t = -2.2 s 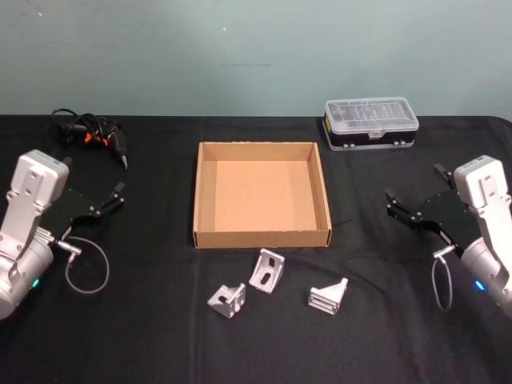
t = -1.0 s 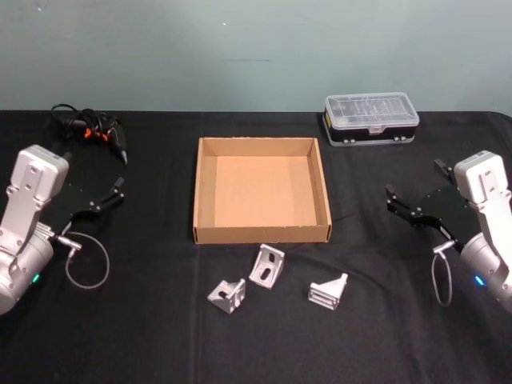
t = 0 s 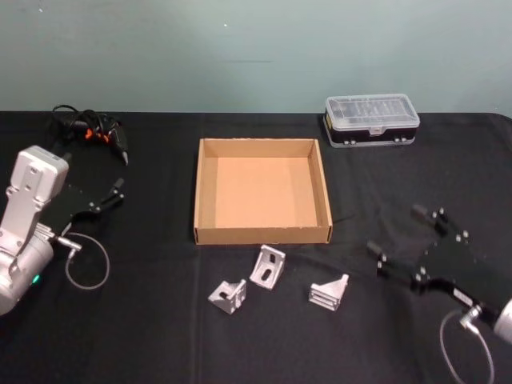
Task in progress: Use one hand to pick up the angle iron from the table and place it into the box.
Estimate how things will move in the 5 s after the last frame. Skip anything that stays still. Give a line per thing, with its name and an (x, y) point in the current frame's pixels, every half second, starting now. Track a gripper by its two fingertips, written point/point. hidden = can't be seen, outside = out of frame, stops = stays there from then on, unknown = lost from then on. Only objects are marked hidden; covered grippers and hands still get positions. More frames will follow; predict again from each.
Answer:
silver angle bracket: (327, 296) (327, 296) (327, 296) (327, 296) (327, 296) (327, 293) (324, 293) (323, 264) (323, 228) (300, 178) (284, 177)
robot's right gripper: (373, 250)/(415, 213) (341, 314)/(375, 274) (331, 314)/(364, 276) (326, 316)/(357, 278) (319, 316)/(350, 279) (319, 314)/(348, 280) (325, 306)/(342, 286) (325, 302)/(342, 282) (324, 237)/(343, 217) (300, 179)/(319, 164) (283, 182)/(301, 168)

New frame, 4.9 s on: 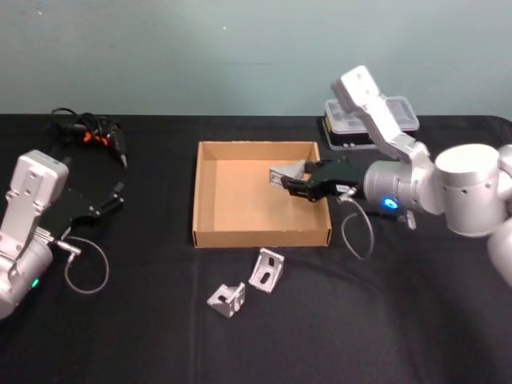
silver angle bracket: (286, 175) (278, 183) (280, 185) (281, 192) stops
robot's right gripper: (287, 179)/(305, 165) (279, 190)/(296, 177) (278, 191)/(298, 176) (273, 195)/(304, 172) (274, 194)/(305, 171) (261, 216)/(290, 185) (258, 282)/(281, 240) (262, 287)/(285, 246) stops

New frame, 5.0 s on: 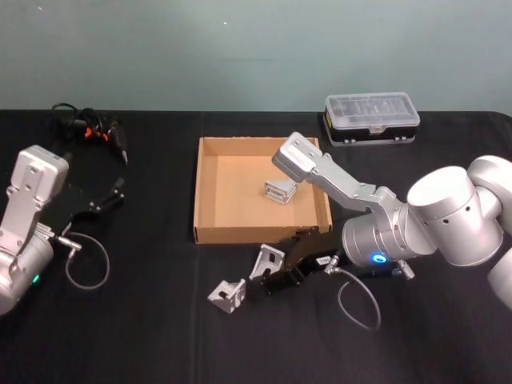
silver angle bracket: (267, 270) (266, 274) (264, 278) (262, 259) (261, 225) (259, 190) (252, 181) (242, 188) (242, 193) (245, 198) (245, 198)
robot's right gripper: (260, 284)/(284, 247) (261, 282)/(282, 249) (267, 273)/(277, 257) (273, 266)/(275, 263) (267, 248)/(270, 244) (269, 186)/(271, 182) (259, 165)/(262, 162) (250, 177)/(253, 174) (251, 179)/(254, 176) (244, 185)/(257, 171) (239, 190)/(264, 163)

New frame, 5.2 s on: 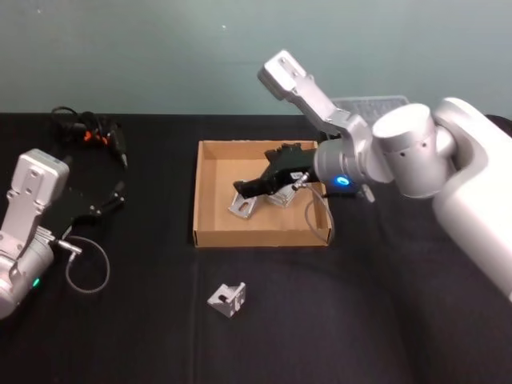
silver angle bracket: (228, 299) (228, 299) (228, 299) (228, 299) (228, 299) (228, 299) (228, 299) (228, 298) (227, 295) (226, 292) (237, 262)
robot's right gripper: (240, 185)/(269, 155) (235, 216)/(264, 180) (231, 266)/(259, 221) (230, 308)/(259, 262) (222, 314)/(249, 268) (219, 318)/(247, 273) (219, 319)/(246, 275) (219, 318)/(245, 276) (224, 308)/(240, 284) (226, 306)/(239, 286) (232, 278)/(246, 257)

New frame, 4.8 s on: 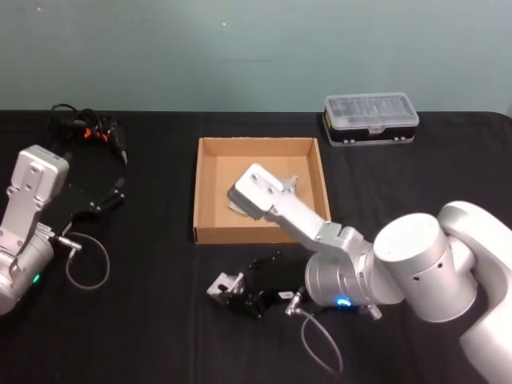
silver angle bracket: (226, 287) (252, 225) (272, 206) (279, 211) (278, 212) (278, 216) (280, 220) stops
robot's right gripper: (227, 297)/(240, 276) (251, 232)/(266, 213) (276, 211)/(292, 196) (280, 215)/(295, 201) (275, 217)/(290, 203) (272, 219)/(293, 201) (267, 224)/(300, 196) (273, 207)/(310, 178) (297, 174)/(340, 149) (310, 164)/(354, 141) (309, 165)/(353, 141)

